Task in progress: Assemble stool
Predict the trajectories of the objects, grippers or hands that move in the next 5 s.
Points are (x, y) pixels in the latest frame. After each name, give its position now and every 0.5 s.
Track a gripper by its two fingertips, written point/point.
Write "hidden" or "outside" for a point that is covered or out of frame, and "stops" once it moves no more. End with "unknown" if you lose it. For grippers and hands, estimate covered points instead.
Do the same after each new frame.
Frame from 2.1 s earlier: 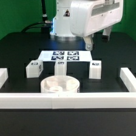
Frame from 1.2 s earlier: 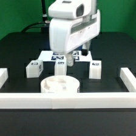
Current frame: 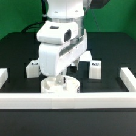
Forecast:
round white stool seat: (60, 86) (60, 86) (64, 86) (69, 86) (79, 86) (98, 86) (111, 86) stops
gripper: (62, 83)/(72, 73) (63, 85)/(72, 76) (67, 81)/(68, 80) (67, 81)/(67, 80) (86, 80)/(86, 80) (104, 81)/(104, 81) (118, 81)/(118, 80) (116, 82)/(119, 78) (109, 77)/(118, 68) (86, 68)/(96, 60) (78, 68)/(89, 60)

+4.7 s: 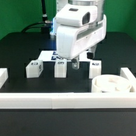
white tagged stool leg: (95, 69) (95, 69) (95, 69) (95, 69) (95, 69) (95, 69) (95, 69) (95, 69) (96, 67) (98, 63) (100, 53)
gripper: (78, 67)/(89, 59) (77, 67)/(91, 60) (82, 65)/(103, 62) (84, 66)/(107, 66) (84, 66)/(107, 67) (82, 65)/(104, 67) (85, 67)/(106, 68) (85, 69)/(106, 70) (90, 70)/(101, 70) (92, 57)/(103, 57) (94, 53)/(106, 53)

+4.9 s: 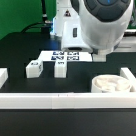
white tagged stool leg: (99, 54) (104, 50) (110, 49) (116, 56) (123, 58) (127, 63) (127, 65) (125, 68) (125, 69) (125, 69) (126, 70)
gripper: (94, 52)/(105, 52) (99, 47)/(111, 46) (102, 47)/(116, 46) (109, 51)/(123, 49) (115, 52)/(129, 50) (121, 57)/(134, 56) (120, 59)/(133, 57) (118, 62)/(132, 60) (118, 64)/(131, 62) (115, 64)/(134, 61) (112, 61)/outside

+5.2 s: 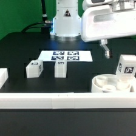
white tagged stool leg: (126, 70) (126, 70) (126, 70) (126, 70) (126, 70) (125, 70) (124, 69) (123, 69) (123, 68) stops
gripper: (113, 57)/outside (113, 60)/outside (112, 62)/outside (113, 62)/outside (120, 61)/(133, 59) (120, 60)/(134, 60) (121, 59)/(134, 61) (123, 59)/(133, 61) (128, 59)/(132, 63) (128, 55)/(134, 61) (126, 50)/outside

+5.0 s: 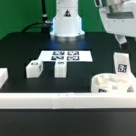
gripper: (126, 50)/outside (123, 49)/outside (121, 51)/outside (121, 53)/outside (124, 57)/(135, 51) (125, 60)/(129, 53) (121, 66)/(125, 58) (121, 64)/(124, 60) (118, 64)/(126, 61) (118, 64)/(130, 62) (117, 63)/(131, 63)

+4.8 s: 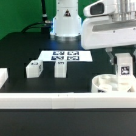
white tagged stool leg: (124, 69) (125, 69) (125, 69) (127, 70) (128, 71) (128, 71) (128, 71) (128, 71) stops
gripper: (117, 64)/(131, 62) (120, 63)/(132, 63) (123, 62)/(133, 64) (127, 62)/(130, 65) (127, 58)/(135, 62) (126, 55)/outside (128, 54)/outside (128, 56)/outside (129, 57)/outside (135, 61)/outside (135, 62)/outside

